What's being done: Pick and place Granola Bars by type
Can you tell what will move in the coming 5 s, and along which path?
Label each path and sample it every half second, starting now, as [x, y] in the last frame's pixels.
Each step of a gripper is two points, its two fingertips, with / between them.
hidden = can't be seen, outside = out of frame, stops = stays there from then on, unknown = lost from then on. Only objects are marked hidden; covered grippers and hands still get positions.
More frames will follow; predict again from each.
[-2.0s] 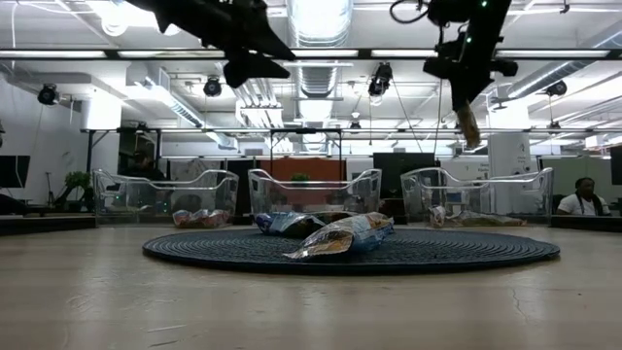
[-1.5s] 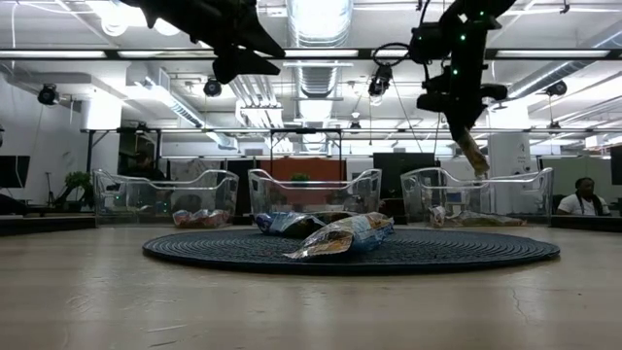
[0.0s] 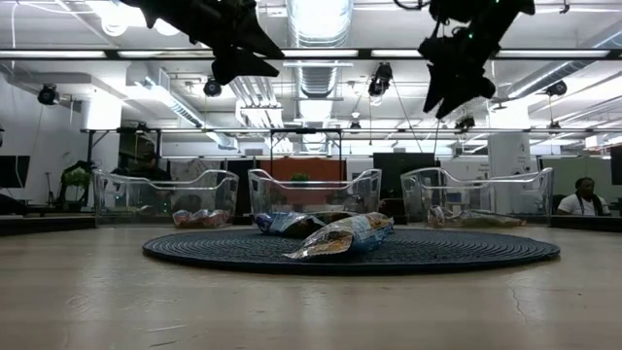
robot's left gripper: [277, 72]/[281, 57] [273, 73]/[277, 58] [271, 69]/[275, 54] [271, 69]/[275, 54] [257, 71]/[260, 57] [251, 74]/[253, 61] [225, 50]/[223, 39] [196, 21]/[190, 8] stops
robot's right gripper: [426, 113]/[437, 119] [398, 74]/[405, 87] [392, 56]/[395, 72] [393, 24]/[389, 45] outside/[377, 13] outside/[340, 2] outside/[347, 11] outside/[354, 16] outside/[349, 11] outside/[351, 4] outside

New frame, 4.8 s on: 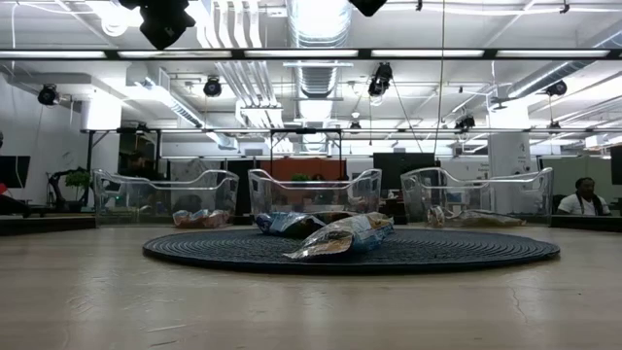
blue and silver granola bar: [345, 236] [345, 236] [345, 236] [345, 236] [344, 236] [342, 237] [339, 237] [340, 237] [343, 236] [345, 236] [341, 220]
robot's left gripper: [193, 22]/[187, 8] [193, 22]/[187, 8] [193, 24]/[187, 10] [191, 33]/[185, 20] [191, 33]/[185, 20] [191, 33]/[185, 20] [192, 35]/[186, 22] stops
robot's right gripper: outside outside/[351, 19] [385, 93]/[347, 102] [392, 187]/[351, 188] [389, 218]/[349, 216] [385, 230]/[348, 226] [381, 235]/[344, 231] [394, 245]/[357, 242] [391, 248]/[369, 246] [387, 248]/[373, 247] [390, 232]/[377, 231]

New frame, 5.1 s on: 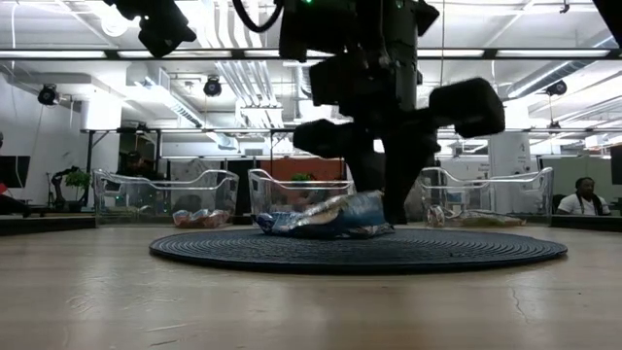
blue and silver granola bar: [338, 213] [326, 179] [324, 147] [350, 103] [377, 73] [412, 115] [436, 142] [449, 163] [456, 181] [456, 199] [451, 212]
robot's left gripper: [193, 37]/[188, 25] [195, 35]/[190, 22] [197, 33]/[192, 20] [198, 32]/[193, 19] [200, 29]/[195, 16] stops
robot's right gripper: [388, 222]/[375, 222] [372, 190]/[361, 191] [363, 155]/[357, 157] [372, 93]/[369, 96] [397, 79]/[395, 81] [431, 121]/[431, 122] [451, 142]/[454, 144] [460, 163]/[465, 164] [466, 182]/[472, 183] [469, 192]/[477, 192] [458, 183]/[472, 184]

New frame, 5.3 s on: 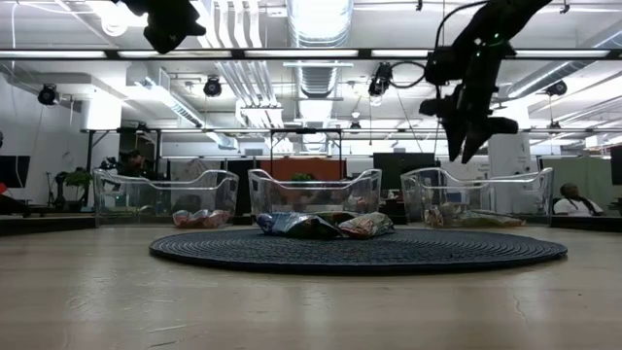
robot's right gripper: [452, 163]/[462, 165] [447, 139]/[447, 139] [436, 106]/[436, 106] [431, 36]/[431, 36] [431, 9]/[431, 9] [426, 9]/[426, 9] [421, 3]/[421, 4] [420, 2]/[420, 2] [416, 6]/[416, 6] [418, 17]/[418, 17] [404, 50]/[404, 50]

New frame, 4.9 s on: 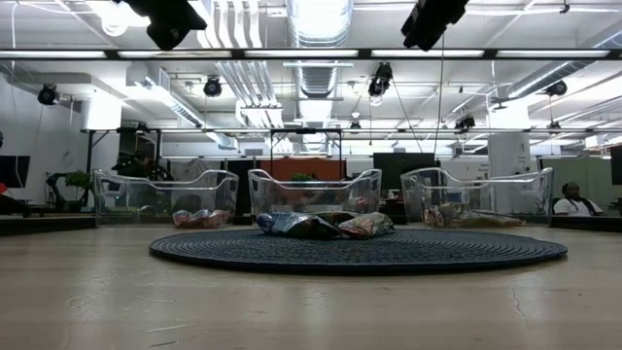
robot's left gripper: [204, 25]/[204, 25] [205, 27]/[205, 27] [206, 29]/[206, 29] [206, 29]/[206, 29] [206, 31]/[206, 31] [206, 31]/[206, 31] [206, 31]/[206, 31] [206, 32]/[206, 32] [207, 33]/[207, 33] [214, 42]/[214, 42] [240, 40]/[240, 40]
robot's right gripper: [407, 44]/[407, 44] [397, 68]/[397, 68] [396, 61]/[396, 61] [388, 76]/[388, 76] [387, 98]/[387, 98] [387, 118]/[387, 118] [388, 132]/[388, 132] [385, 138]/[384, 138] [384, 137]/[384, 137] [371, 98]/[371, 98] [378, 37]/[378, 37]

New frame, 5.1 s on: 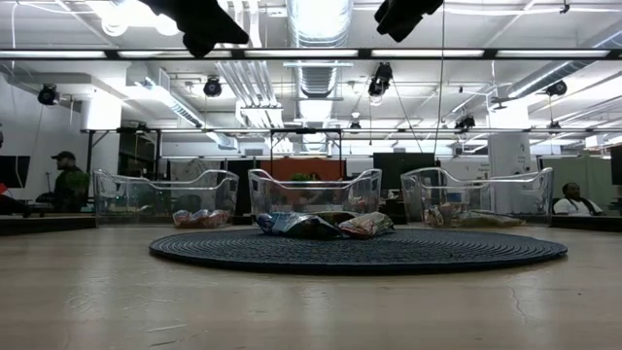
robot's left gripper: [245, 40]/[245, 40] [252, 40]/[252, 40] [252, 40]/[252, 40] [252, 40]/[252, 40] [251, 40]/[251, 40] [251, 41]/[251, 41] [250, 42]/[250, 42] [230, 54]/[230, 54] stops
robot's right gripper: [380, 32]/[380, 32] [392, 37]/[392, 37] [390, 49]/[390, 49] [382, 60]/[382, 60] [367, 124]/[365, 130] [344, 156]/[346, 163] [336, 172]/[338, 178] [337, 203]/[337, 206] [335, 219]/[336, 221] [337, 229]/[337, 231] [341, 233]/[341, 234]

